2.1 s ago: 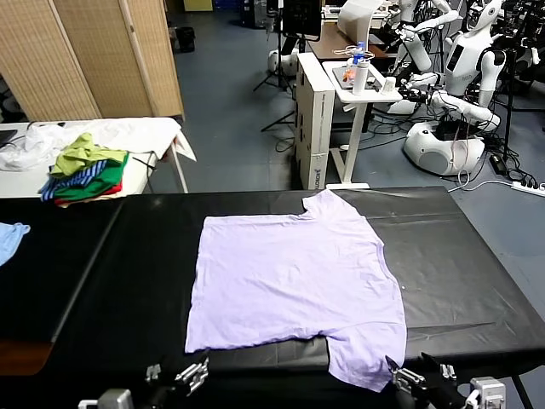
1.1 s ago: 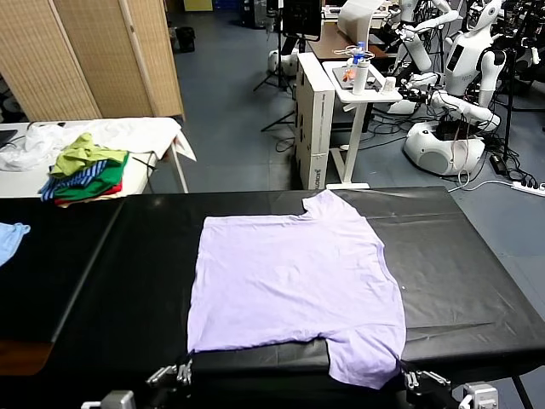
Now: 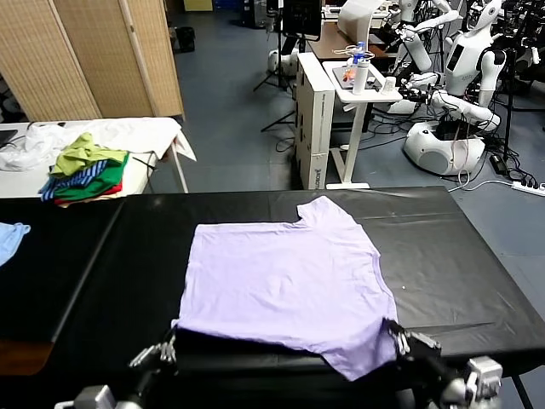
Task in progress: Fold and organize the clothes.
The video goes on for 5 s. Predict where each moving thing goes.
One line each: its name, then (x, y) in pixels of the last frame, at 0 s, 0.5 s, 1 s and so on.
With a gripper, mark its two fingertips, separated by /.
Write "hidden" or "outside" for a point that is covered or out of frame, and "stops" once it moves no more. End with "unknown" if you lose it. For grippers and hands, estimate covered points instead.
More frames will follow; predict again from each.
lavender T-shirt: (291, 283) (287, 268) (286, 267) (286, 267) (286, 267) (284, 270) (277, 283) (272, 291) stops
robot's left gripper: (177, 317)/(180, 317) (184, 302)/(187, 302) (185, 287)/(188, 287) (169, 299)/(204, 298) (176, 310)/(200, 308) (179, 316)/(183, 315) (162, 334)/(166, 334) (141, 345)/(174, 344) (155, 296)/(190, 292) (161, 243)/(191, 239) (167, 231)/(195, 228)
robot's right gripper: (391, 285)/(388, 285) (379, 269)/(376, 269) (377, 272)/(364, 273) (399, 296)/(367, 301) (388, 303)/(377, 305) (381, 315)/(378, 316) (381, 332)/(373, 334) (399, 315)/(362, 323) (387, 241)/(355, 247) (367, 219)/(339, 223) (356, 219)/(330, 223)

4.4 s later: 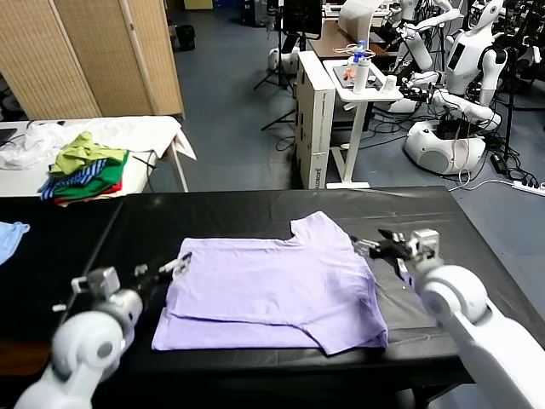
lavender T-shirt: (272, 291) (272, 291) (272, 291) (272, 291) (272, 291) (272, 292) (272, 294) (272, 298) (273, 304) (274, 310) (273, 311)
robot's left gripper: (163, 251)/(194, 247) (166, 231)/(195, 228) (169, 236)/(195, 233) (178, 242)/(199, 240) (192, 243)/(197, 242) (190, 237)/(193, 237) (178, 245)/(181, 245) (179, 259)/(182, 259) (181, 278)/(185, 279) (176, 294)/(179, 294) (174, 299)/(177, 299)
robot's right gripper: (370, 220)/(341, 224) (358, 219)/(331, 223) (355, 221)/(329, 224) (351, 224)/(330, 227) (340, 221)/(337, 221) (344, 216)/(341, 216) (353, 224)/(350, 224) (367, 249)/(364, 250) (368, 274)/(365, 275) (367, 283)/(364, 284) (367, 290)/(364, 291)

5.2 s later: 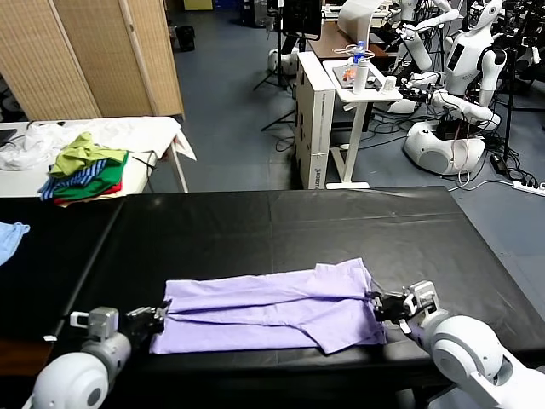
lavender T-shirt: (272, 311) (272, 311) (272, 311) (272, 310) (270, 310) (270, 309) (270, 309) (270, 309) (270, 309) (264, 309) (245, 310)
robot's left gripper: (173, 300)/(176, 300) (153, 300)/(183, 302) (152, 278)/(185, 276) (160, 284)/(191, 281) (175, 281)/(180, 281) (171, 279)/(181, 279) (143, 290)/(176, 285) (146, 304)/(178, 296) (159, 307)/(179, 301) (169, 307)/(176, 305) (144, 300)/(149, 300)
robot's right gripper: (367, 291)/(363, 292) (380, 276)/(349, 287) (378, 257)/(347, 261) (373, 261)/(351, 262) (368, 261)/(365, 261) (378, 262)/(354, 263) (389, 262)/(358, 265) stops

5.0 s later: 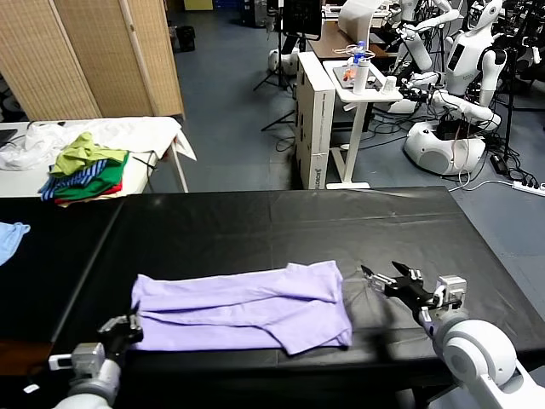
lavender T-shirt: (244, 310) (176, 308) (175, 308) (193, 307) (208, 307) (215, 307) stops
robot's left gripper: (140, 300)/(145, 299) (74, 280)/(80, 281) (93, 289)/(99, 290) (169, 277)/(174, 277) (218, 279)/(223, 279) (247, 283)/(251, 283) (256, 290)/(260, 290) (234, 280)/(268, 283) (177, 271)/(213, 274) (160, 275)/(196, 277) (160, 280)/(196, 281)
robot's right gripper: (393, 260)/(361, 263) (395, 263)/(363, 265) (397, 270)/(365, 271) (402, 279)/(369, 280) (406, 287)/(373, 287) (406, 294)/(373, 294) (400, 294)/(368, 295) (354, 287)/(324, 295) (283, 298)/(259, 326) (248, 299)/(225, 333) (238, 312)/(233, 321)

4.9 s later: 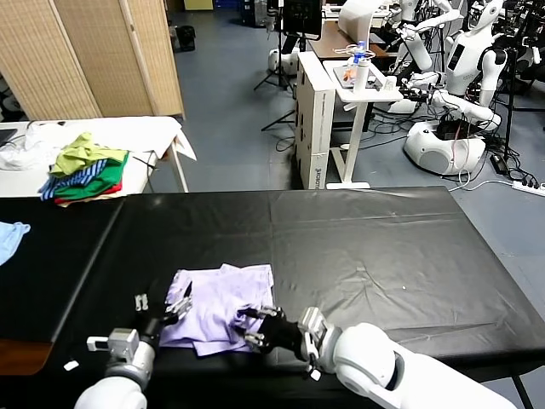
lavender T-shirt: (218, 309) (219, 309) (220, 309) (220, 309) (220, 309) (220, 309) (220, 309) (220, 309) (204, 309) (158, 304) (73, 287)
robot's left gripper: (160, 279)/(196, 280) (158, 280)/(194, 281) (159, 282)/(195, 282) (151, 285)/(188, 285) (151, 287)/(186, 285) (155, 293)/(186, 286) (158, 298)/(186, 288) (169, 295)/(185, 288) (167, 290)/(170, 289) (126, 279)/(130, 279) (45, 249)/(50, 249)
robot's right gripper: (239, 309)/(228, 325) (252, 317)/(250, 321) (281, 316)/(257, 349) (282, 295)/(255, 319) (299, 291)/(272, 312) (338, 271)/(309, 284) (358, 269)/(327, 280) (359, 269)/(329, 279) (364, 273)/(333, 282) (364, 277)/(334, 285) (359, 280)/(328, 288)

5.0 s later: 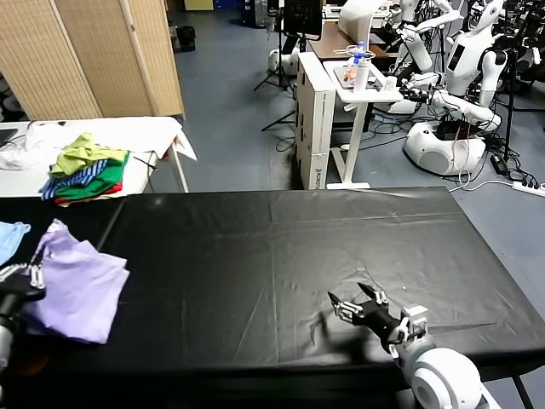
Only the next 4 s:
lavender T-shirt: (73, 287) (130, 301) (169, 308) (175, 308) (175, 308) (190, 308) (220, 307) (238, 305) (257, 302)
robot's left gripper: (45, 249)/(50, 249) (150, 277)/(154, 277) (214, 286)/(220, 287) (168, 275)/(207, 280) (140, 277)/(181, 282) (136, 280)/(178, 284) (136, 281)/(178, 284) (137, 282)/(178, 283) (137, 289)/(177, 286)
robot's right gripper: (359, 280)/(328, 288) (362, 280)/(331, 289) (345, 285)/(315, 293) (292, 297)/(263, 303) (245, 309)/(215, 315) (234, 307)/(231, 308) (282, 299)/(279, 300) (320, 285)/(315, 287) (354, 278)/(323, 288)

